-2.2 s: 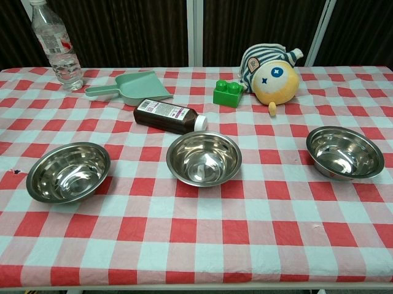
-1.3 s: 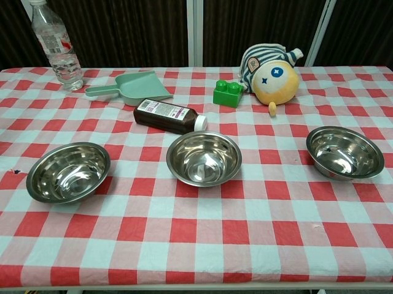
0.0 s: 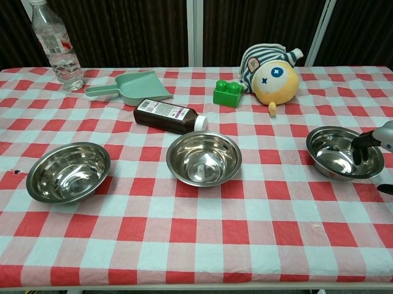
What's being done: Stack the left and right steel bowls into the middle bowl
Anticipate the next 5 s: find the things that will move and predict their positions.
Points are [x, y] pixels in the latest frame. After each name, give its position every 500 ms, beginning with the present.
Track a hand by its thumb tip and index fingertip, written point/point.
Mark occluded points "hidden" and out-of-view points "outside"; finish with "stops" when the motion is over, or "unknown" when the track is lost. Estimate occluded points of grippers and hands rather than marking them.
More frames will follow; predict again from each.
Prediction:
steel bowl: [345, 153] [345, 153] [338, 150] [337, 146] [335, 138] [303, 106] [237, 119] [206, 144] [198, 156] stops
right robot hand: [378, 187]/[357, 164] [358, 185]/[339, 166] [349, 175]/[339, 167] [351, 161]/[348, 156] [350, 138]/[351, 132] [318, 99]/[316, 96] [252, 112]/[248, 106] [223, 137]/[217, 130] [243, 153]/[211, 124] outside outside

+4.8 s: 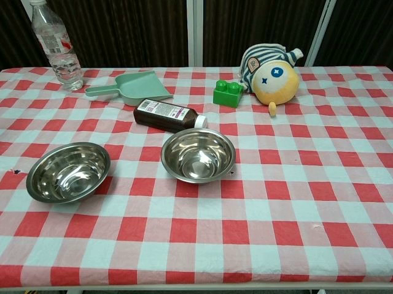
steel bowl: [69, 173] [69, 173] [69, 173] [69, 173] [69, 173] [69, 173] [69, 173] [64, 157] [127, 121] [179, 128] [192, 138]
left robot hand: outside outside [0, 181]/[9, 137] [2, 224]/[48, 170] [25, 215]/[61, 177] [40, 207]/[62, 183] [47, 202]/[49, 194] [50, 195]/[45, 188] [112, 160]/[106, 152] [157, 163]/[155, 155] [159, 160]/[165, 148]

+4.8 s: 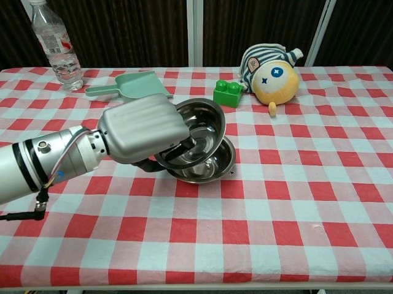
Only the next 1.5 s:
steel bowl: [190, 134] [194, 145] [197, 154] [197, 154]
left robot hand: [168, 167]/[166, 158] [146, 149]/[165, 132] [130, 135]/[164, 112] outside

